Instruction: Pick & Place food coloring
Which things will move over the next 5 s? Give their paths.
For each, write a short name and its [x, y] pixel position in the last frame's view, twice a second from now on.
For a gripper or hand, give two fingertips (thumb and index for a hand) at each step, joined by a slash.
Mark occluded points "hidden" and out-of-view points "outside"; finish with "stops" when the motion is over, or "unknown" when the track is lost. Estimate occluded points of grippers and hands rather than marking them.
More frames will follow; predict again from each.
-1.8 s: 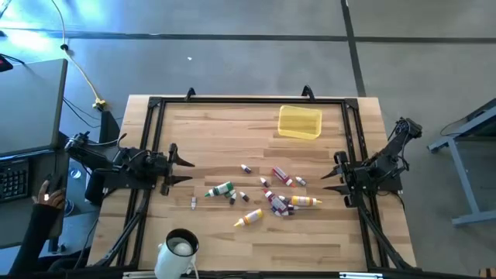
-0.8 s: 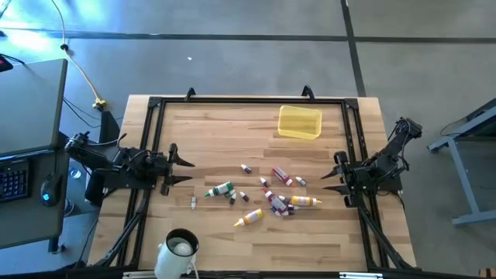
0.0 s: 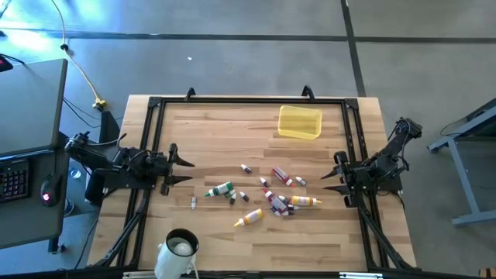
robot's left gripper: [195, 167]/[193, 178] [195, 167]/[193, 178] [195, 167]/[193, 178] [195, 167]/[193, 178] [195, 167]/[193, 178] [195, 167]/[193, 178] [194, 165]/[192, 176] [192, 162]/[190, 173] [192, 156]/[191, 167] [190, 144]/[192, 154] [187, 140]/[188, 149]

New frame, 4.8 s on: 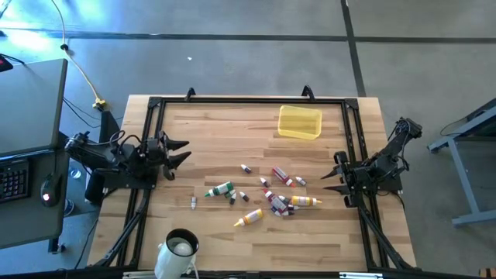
robot's left gripper: [189, 143]/[191, 152] [187, 141]/[189, 151] [184, 140]/[186, 149] [188, 139]/[191, 150] [205, 149]/[208, 159] [207, 140]/[211, 151] [206, 138]/[211, 149] [208, 142]/[212, 153] stops
robot's right gripper: [324, 188]/[322, 180] [324, 188]/[322, 180] [324, 188]/[322, 180] [329, 186]/[326, 178] [335, 164]/[334, 155] [314, 167]/[314, 158] [287, 182]/[289, 176] stops

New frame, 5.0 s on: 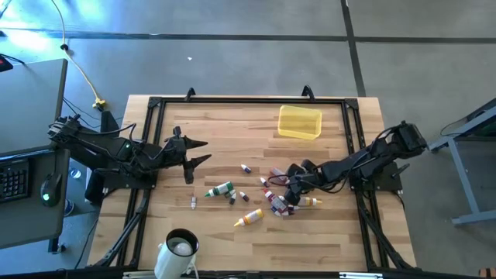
robot's right gripper: [286, 184]/[289, 179] [285, 184]/[288, 179] [286, 185]/[289, 181] [288, 178]/[290, 173] [311, 129]/[313, 123] [328, 117]/[328, 112] [331, 106]/[327, 103] [326, 104]/[322, 102] [330, 109]/[325, 106] [328, 110]/[323, 107] [328, 108]/[321, 103]

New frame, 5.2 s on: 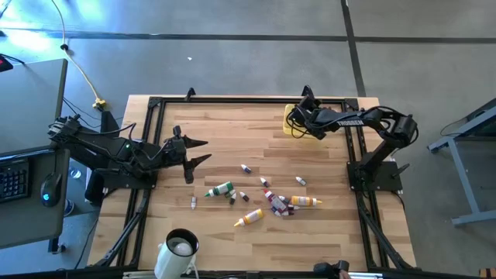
robot's left gripper: [209, 143]/[212, 154] [209, 144]/[212, 156] [211, 148]/[213, 160] [216, 155]/[218, 167] [220, 158]/[222, 170] [220, 166]/[221, 177] [206, 176]/[209, 185] [206, 185]/[209, 195] [211, 187]/[213, 196] [214, 188]/[215, 195] [218, 189]/[218, 195]
robot's right gripper: [330, 106]/[322, 100] [330, 103]/[324, 96] [334, 98]/[330, 90] [319, 101]/[321, 93] [291, 172]/[289, 161] [310, 192]/[310, 182] [309, 196]/[309, 185] [301, 191]/[301, 180] [299, 191]/[299, 180] [298, 189]/[298, 178] [294, 186]/[295, 175]

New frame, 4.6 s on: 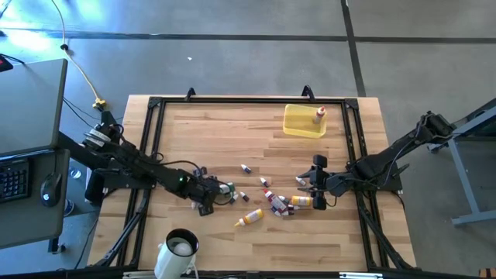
green food coloring bottle: [222, 188] [227, 189] [240, 178] [251, 170] [254, 172] [258, 172] [260, 170] [261, 169] [267, 162] [282, 128] [288, 117]
robot's left gripper: [215, 189]/[216, 195] [221, 185]/[221, 191] [241, 168]/[241, 175] [243, 165]/[242, 171] [247, 165]/[246, 171] [252, 164]/[251, 170] [253, 162]/[252, 169] [254, 162]/[253, 169] [260, 159]/[259, 166] [274, 121]/[272, 127] [287, 106]/[283, 109]
robot's right gripper: [298, 189]/[298, 178] [290, 186]/[291, 175] [267, 183]/[268, 172] [266, 174]/[268, 162] [264, 165]/[266, 154] [264, 166]/[266, 156] [264, 167]/[267, 157] [265, 164]/[268, 154] [284, 154]/[289, 143] [302, 146]/[308, 135] [318, 130]/[328, 123]

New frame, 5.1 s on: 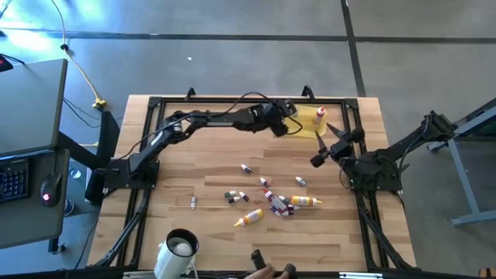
hand on the left: [287, 272]/[270, 267] [291, 274]/[277, 267] [293, 275]/[278, 266] [294, 275]/[277, 265] [288, 274]/[269, 267] [280, 273]/[260, 270] outside outside outside outside outside
robot's left gripper: [285, 107]/[281, 109] [284, 104]/[279, 105] [283, 105]/[278, 106] [287, 106]/[278, 107] [289, 101]/[280, 103] [286, 71]/[280, 78] [251, 89]/[252, 100] [232, 113]/[230, 125] [217, 115]/[214, 127] [226, 128]/[225, 139] [227, 139]/[226, 149]
robot's right gripper: [316, 131]/[326, 124] [316, 131]/[326, 124] [316, 131]/[326, 124] [312, 135]/[321, 127] [309, 137]/[317, 129] [310, 137]/[319, 129] [310, 139]/[318, 131] [307, 143]/[315, 134] [303, 149]/[310, 140] [299, 158]/[304, 147] [284, 158]/[287, 148]

